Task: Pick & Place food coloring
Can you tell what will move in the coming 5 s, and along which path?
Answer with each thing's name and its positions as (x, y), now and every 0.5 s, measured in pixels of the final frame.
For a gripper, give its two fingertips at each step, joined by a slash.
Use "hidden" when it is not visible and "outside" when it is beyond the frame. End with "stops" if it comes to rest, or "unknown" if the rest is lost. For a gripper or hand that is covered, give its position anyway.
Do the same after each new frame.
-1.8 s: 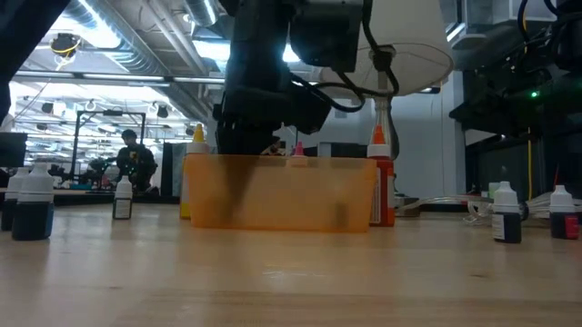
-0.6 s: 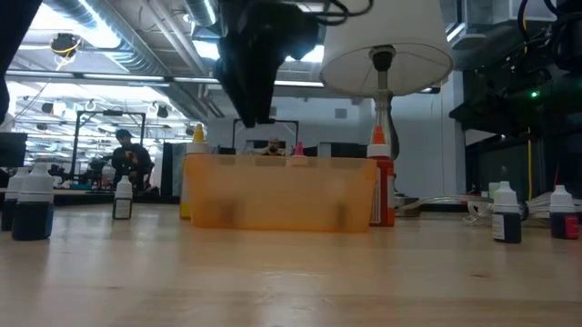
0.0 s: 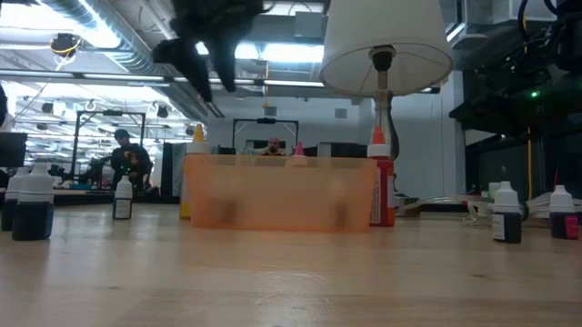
small dropper bottle with white label: (123, 198) (123, 198) (123, 198) (123, 198) (123, 198) (119, 198) (121, 179) (146, 114) (212, 94) (252, 138) (253, 167)
robot's left gripper: (210, 102)/(230, 93) (133, 129)/(156, 122) (128, 171)/(150, 167) (121, 191)/(141, 190) (125, 195)/(142, 194) (119, 200)/(127, 200) (123, 177)/(129, 176) (151, 116)/(154, 113) (215, 96)/(218, 92) (257, 138)/(259, 136) (269, 176)/(271, 176)

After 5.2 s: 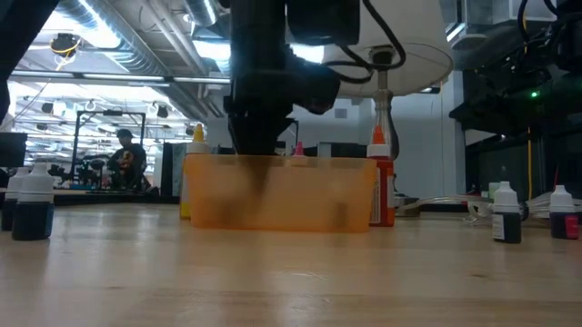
small dropper bottle with white label: (254, 179) (253, 186) (252, 193) (252, 201) stops
small dark dropper bottle: (17, 200) (17, 200) (17, 200) (17, 200) (17, 200) (17, 200) (17, 200) (17, 200) (17, 200) (13, 200) (15, 168)
robot's left gripper: (257, 192)/(258, 193) (257, 195)/(260, 197) (254, 192)/(257, 194) (253, 173)/(256, 174) (258, 116)/(268, 111) (199, 100)/(223, 87) (106, 116)/(136, 107) (60, 162)/(93, 159) (19, 200)/(52, 199) outside/(16, 214) outside

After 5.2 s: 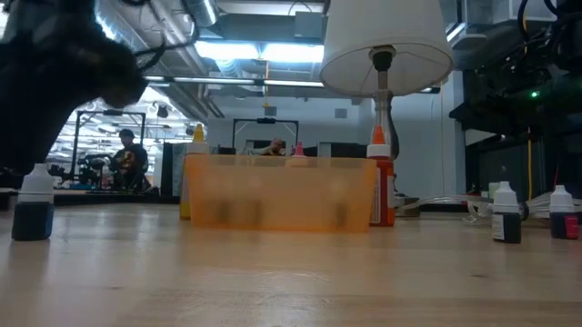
small dark dropper bottle: (17, 147) (118, 69) (209, 63) (264, 99) (269, 154) (275, 180) (277, 188) (277, 195) (274, 200) stops
robot's left gripper: (18, 175)/(26, 173) (113, 82)/(117, 77) (206, 72)/(209, 66) (261, 114)/(264, 109) (266, 164)/(267, 163) (267, 191)/(268, 192) (269, 201)/(270, 202) (270, 211)/(271, 212) (266, 214)/(267, 216) (263, 213)/(264, 215) (260, 162)/(262, 158)

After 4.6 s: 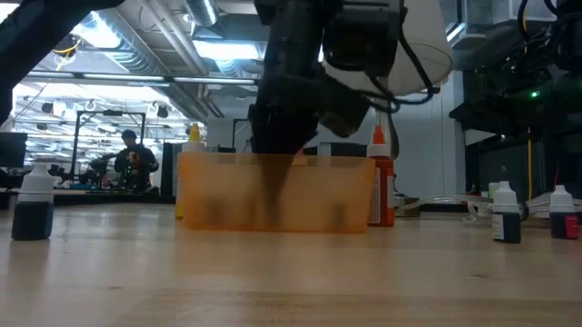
small dark blue dropper bottle: (35, 203) (35, 203) (35, 203) (35, 203) (35, 203) (34, 203) (33, 203) (44, 185) (94, 145) (178, 111) (229, 106)
robot's left gripper: (265, 205)/(267, 206) (259, 146)/(263, 140) (216, 73)/(232, 61) (90, 72)/(114, 67) (47, 118)/(78, 117) (14, 175)/(41, 182) (13, 199)/(37, 207) (24, 200)/(32, 203) (110, 121)/(116, 119) (212, 76)/(217, 71) (231, 115)/(234, 112)

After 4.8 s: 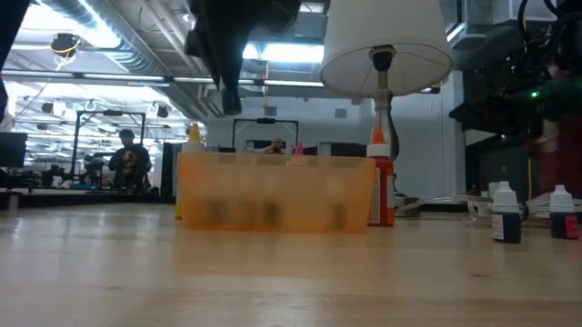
small dark blue dropper bottle: (229, 90) (230, 130) (231, 170) (230, 192) (229, 200) stops
robot's left gripper: (225, 94)/(229, 90) (237, 147)/(239, 146) (242, 183)/(244, 184) (242, 196)/(244, 197) (239, 196)/(243, 198) (245, 170)/(248, 169) (252, 106)/(263, 97) (220, 95)/(236, 88) (193, 123)/(209, 120) (187, 147)/(203, 145) (190, 153)/(205, 152)

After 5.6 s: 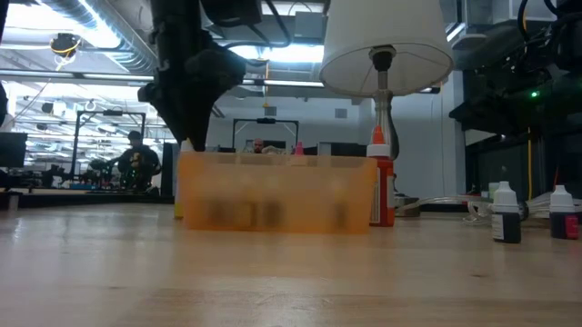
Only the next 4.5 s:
small dropper bottle with white label: (247, 201) (247, 201) (247, 201) (247, 201) (242, 201) (233, 201) stops
small dark dropper bottle: (273, 202) (273, 202) (273, 202) (273, 202) (267, 202) (257, 202) stops
small dark blue dropper bottle: (231, 201) (231, 201) (231, 201) (231, 201) (225, 201) (216, 201) stops
tall yellow food coloring bottle: (190, 174) (179, 122) (211, 97) (228, 122) (226, 149) (215, 166) stops
translucent orange bin: (278, 193) (278, 193) (278, 193) (278, 193) (272, 193) (263, 193) stops
robot's left gripper: (189, 153)/(198, 152) (174, 109)/(183, 106) (208, 73)/(217, 68) (228, 104)/(237, 101) (233, 128)/(242, 125) (218, 145)/(228, 143) (211, 145)/(222, 143) (210, 133)/(223, 129) (215, 108)/(235, 105) (217, 119)/(237, 120)

